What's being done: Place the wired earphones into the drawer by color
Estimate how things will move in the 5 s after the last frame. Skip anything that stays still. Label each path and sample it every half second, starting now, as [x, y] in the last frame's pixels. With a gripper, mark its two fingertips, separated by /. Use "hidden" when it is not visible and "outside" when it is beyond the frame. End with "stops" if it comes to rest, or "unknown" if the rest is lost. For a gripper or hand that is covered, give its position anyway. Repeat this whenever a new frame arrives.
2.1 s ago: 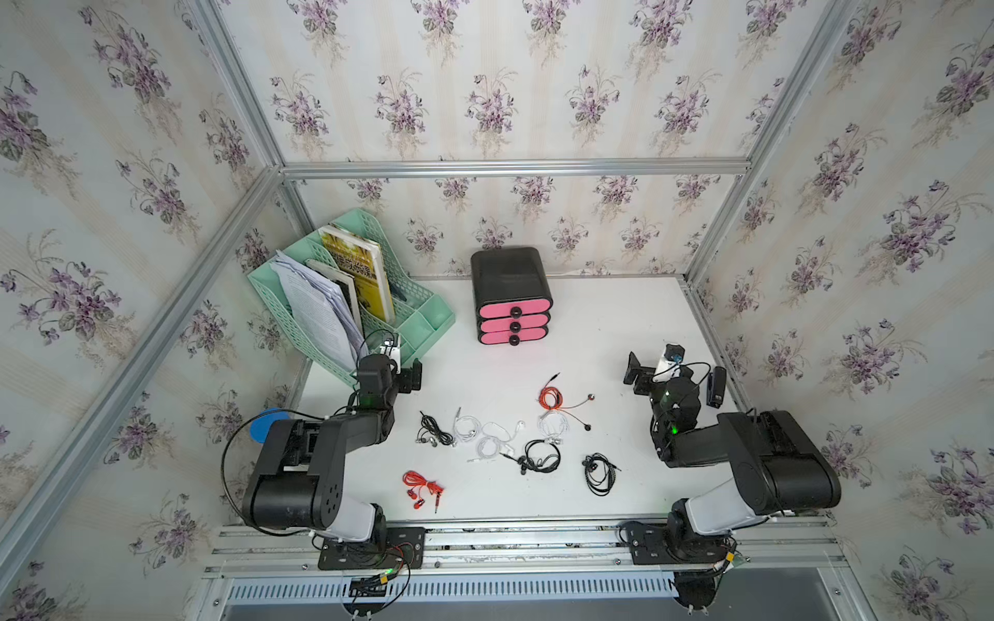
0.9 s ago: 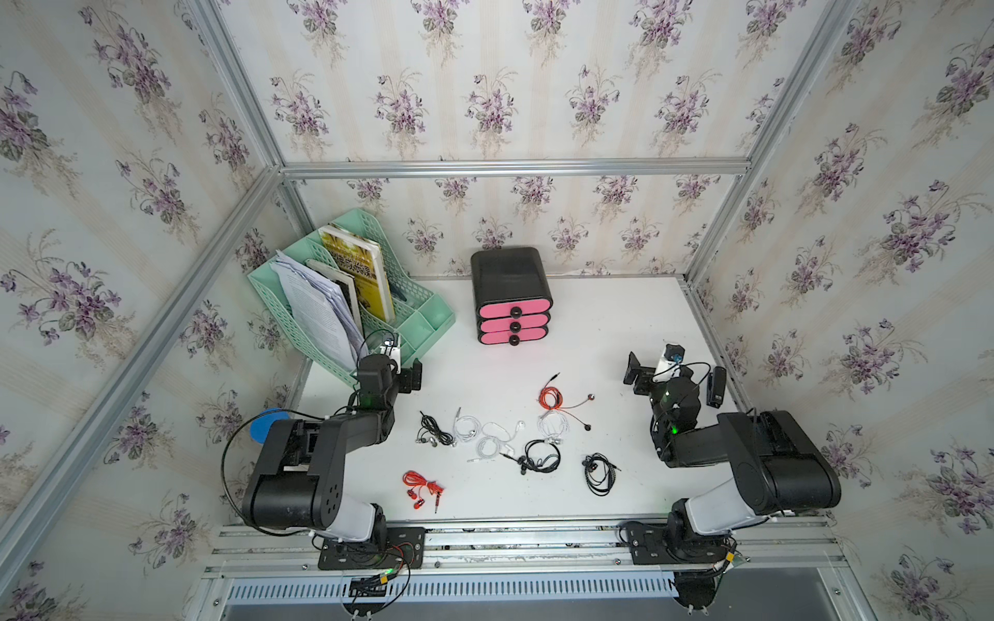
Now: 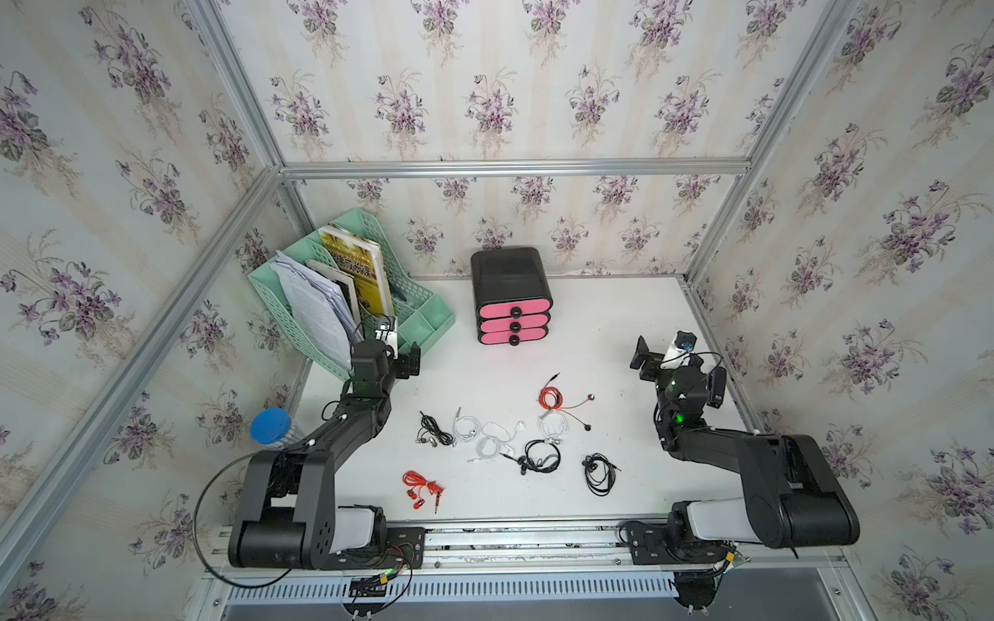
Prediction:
robot's left gripper: [376, 341]/[414, 345] [371, 331]/[411, 326] [422, 349]/[455, 349] [428, 360]/[461, 363] stops
robot's right gripper: [641, 338]/[680, 345] [618, 317]/[649, 323] [547, 325]/[575, 326] [511, 319]/[535, 322] [509, 314]/[530, 318] [509, 310]/[526, 313] [511, 307]/[524, 310] [509, 308]/[522, 311] [510, 310]/[521, 312] [516, 320]/[526, 322] [521, 330]/[531, 332]

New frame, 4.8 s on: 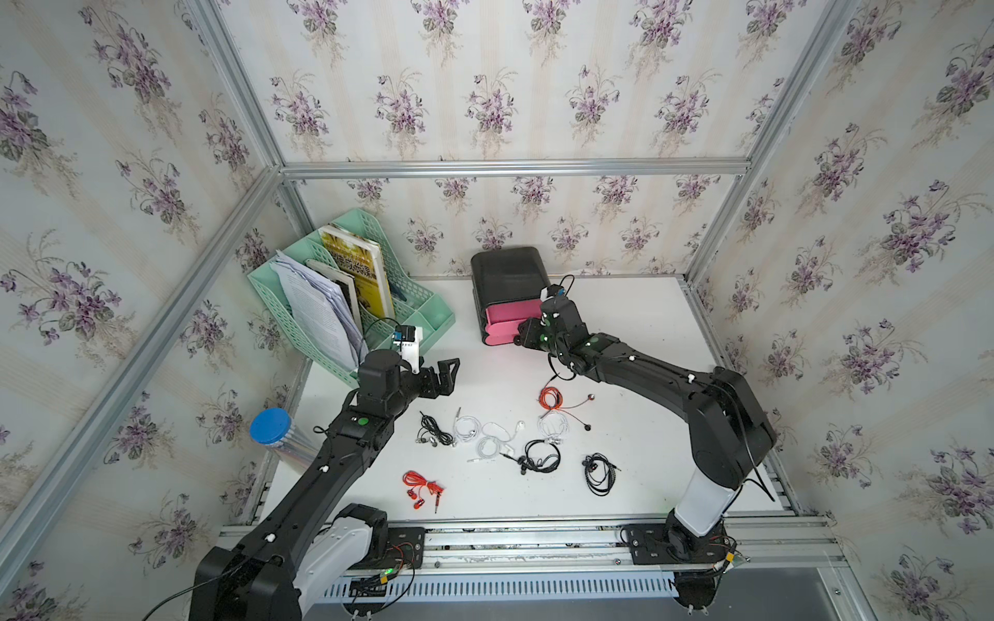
pink drawer with black knob: [519, 312] [522, 318] [523, 320] [523, 320] [524, 321] [526, 325] [528, 330] stops
robot's left gripper: [424, 359]/[458, 361] [424, 360]/[458, 362] [429, 360]/[462, 363] [453, 339]/[485, 340] [456, 327]/[489, 326] [459, 323]/[491, 321] stops
robot's right gripper: [519, 327]/[529, 329] [524, 336]/[535, 338] [529, 341]/[539, 343] [528, 341]/[539, 343] [529, 342]/[539, 344] [529, 346]/[540, 347] [531, 354]/[543, 355] [530, 352]/[541, 354] [529, 355]/[540, 357] [524, 354]/[543, 356] [531, 348]/[554, 351]

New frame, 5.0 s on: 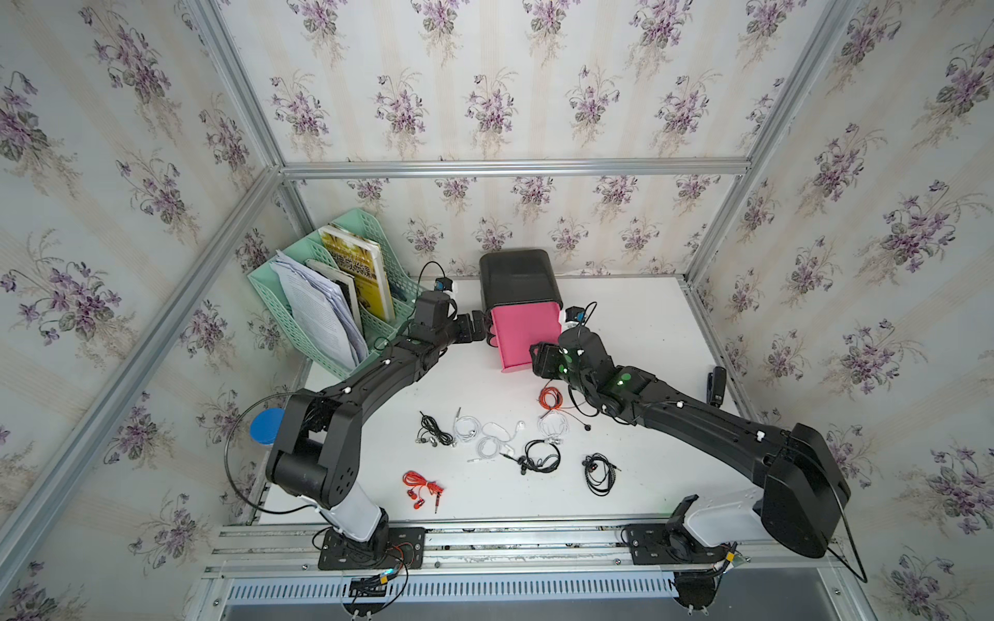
red coiled earphones with dark earbuds: [559, 401] [559, 401] [559, 401] [559, 401] [559, 401] [556, 399] [558, 397] [570, 396] [579, 380] [580, 358] [560, 330]
robot's left gripper: [453, 320]/[486, 317] [443, 348]/[477, 348] [439, 373]/[472, 379] stops
robot's right gripper: [531, 348]/[554, 351] [564, 380]/[587, 382] [562, 396]/[581, 399] [555, 395]/[568, 397] [555, 399]/[565, 401] [557, 398]/[561, 399] [562, 395]/[564, 396] [578, 391]/[579, 391] [593, 374]/[595, 374] [594, 343]/[595, 343] [575, 312]/[576, 312]

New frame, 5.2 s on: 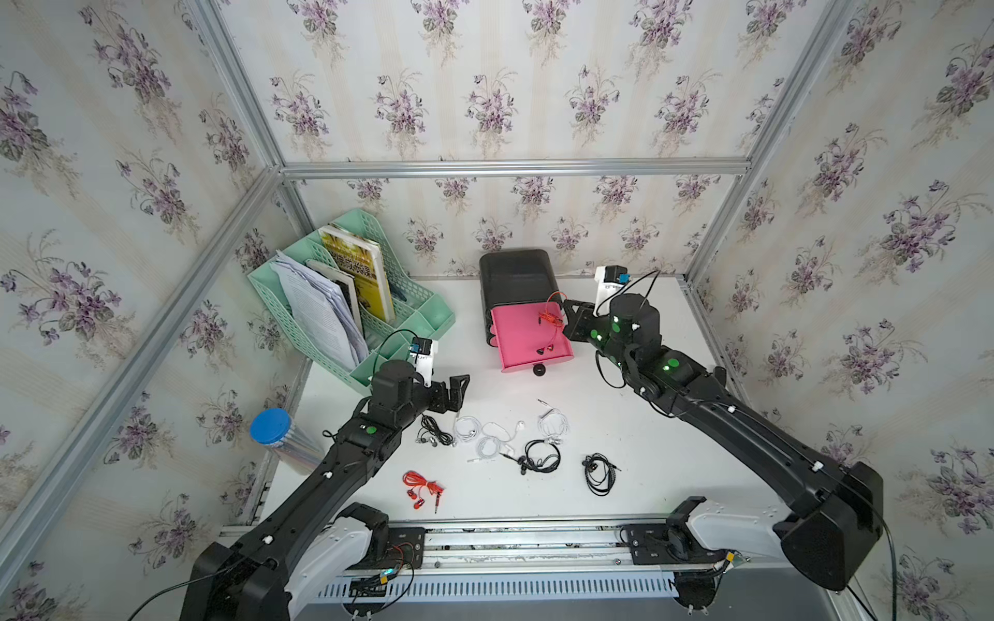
red coiled earphones with dark earbuds: [551, 318] [548, 315] [540, 323] [526, 338] [521, 352] stops
robot's left gripper: [434, 371]/[469, 378] [434, 372]/[469, 379] [434, 373]/[469, 380] [434, 372]/[469, 379] [432, 370]/[467, 377] [410, 393]/[448, 388] [395, 461]/[431, 436] [397, 487]/[430, 457] [406, 488]/[432, 465] [410, 485]/[424, 473] [415, 479]/[416, 478]
robot's right gripper: [565, 303]/[566, 303] [558, 293]/[559, 294] [547, 305]/[548, 305] [527, 321]/[528, 321] [519, 318]/[533, 321] [547, 340]/[566, 340] [569, 355]/[589, 354] [583, 356]/[603, 356] [590, 356]/[610, 357] stops

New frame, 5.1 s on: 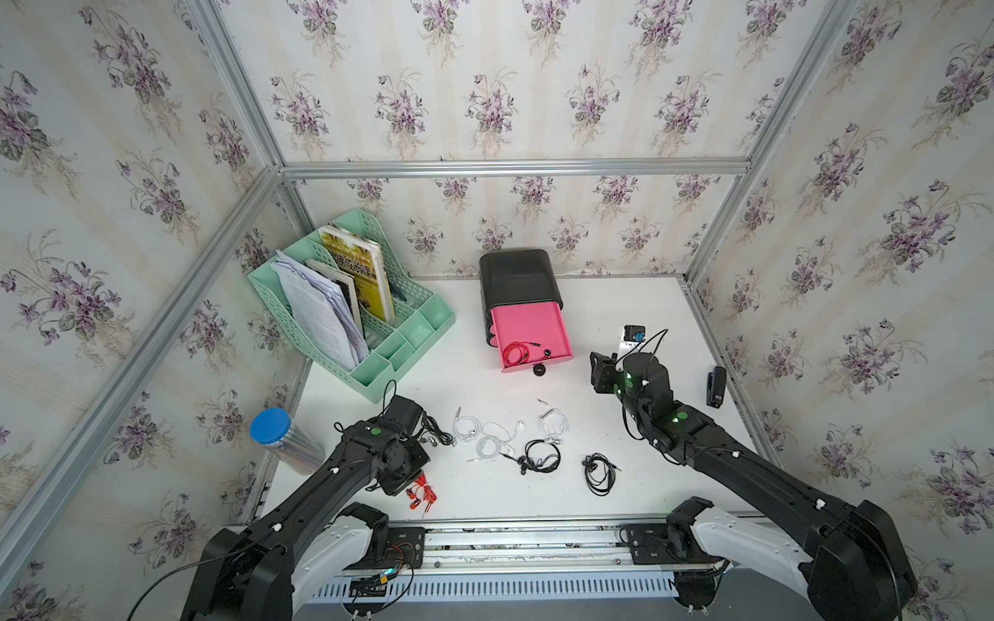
red bundled earphones: [421, 491] [430, 451] [441, 408] [477, 361] [515, 331] [528, 330] [542, 332] stops
robot's left gripper: [415, 476]/[416, 475] [420, 448]/[421, 447] [437, 397]/[438, 396] [472, 338]/[473, 337] [511, 317]/[512, 316] [532, 309]/[534, 309] [533, 312]/[546, 309] [509, 314]/[545, 307] [460, 349]/[499, 352] [441, 373]/[480, 381] [437, 369]/[477, 378]
robot's right gripper: [592, 354]/[612, 356] [593, 355]/[613, 356] [594, 355]/[614, 356] [593, 355]/[614, 356] [594, 355]/[614, 357] [594, 356]/[615, 357] [600, 353]/[621, 355] [589, 357]/[609, 358] [558, 369]/[574, 369] [542, 380]/[557, 379] [532, 374]/[547, 373]

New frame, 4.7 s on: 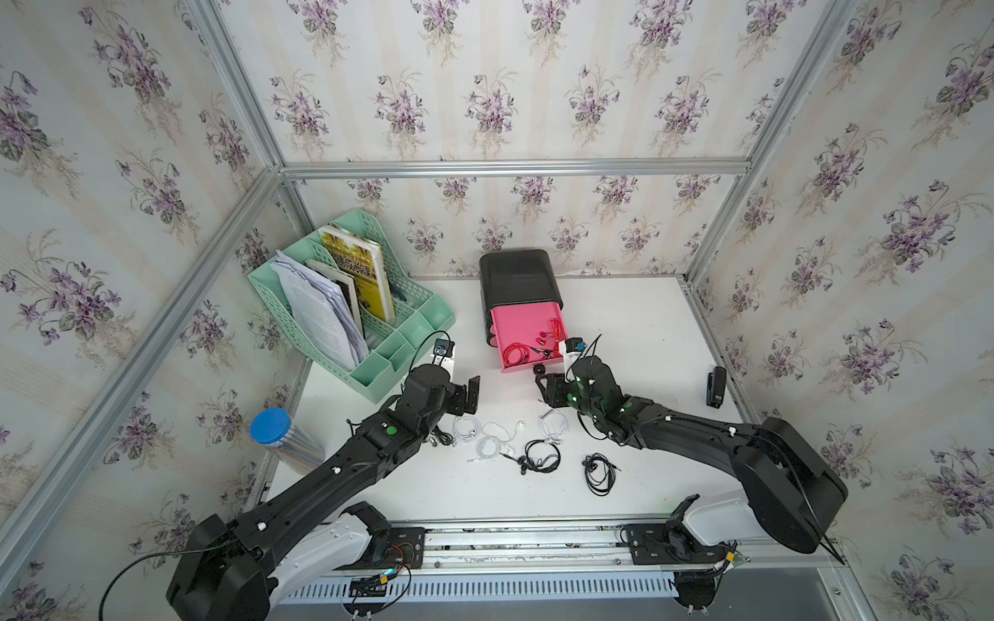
pink drawer with black knob: [531, 335] [530, 333] [529, 331] [528, 329] [528, 328] [528, 327] [527, 323] [525, 317] [524, 312] stops
red coiled earphones with dark earbuds: [522, 352] [521, 350] [521, 347] [520, 344] [520, 343] [520, 342] [519, 337] [518, 326] [515, 316] [513, 310] [513, 306]
red bundled earphones: [548, 334] [547, 332] [546, 330] [545, 329] [545, 328] [545, 327] [544, 323] [540, 316] [536, 309] stops
robot's right gripper: [537, 378]/[552, 378] [530, 371]/[545, 370] [526, 363]/[541, 362] [526, 358]/[541, 357] [526, 362]/[541, 361] [529, 361]/[539, 360] [530, 351]/[541, 351] [528, 338]/[538, 338] [525, 328]/[535, 328] [522, 319]/[534, 320] [520, 312]/[533, 313]

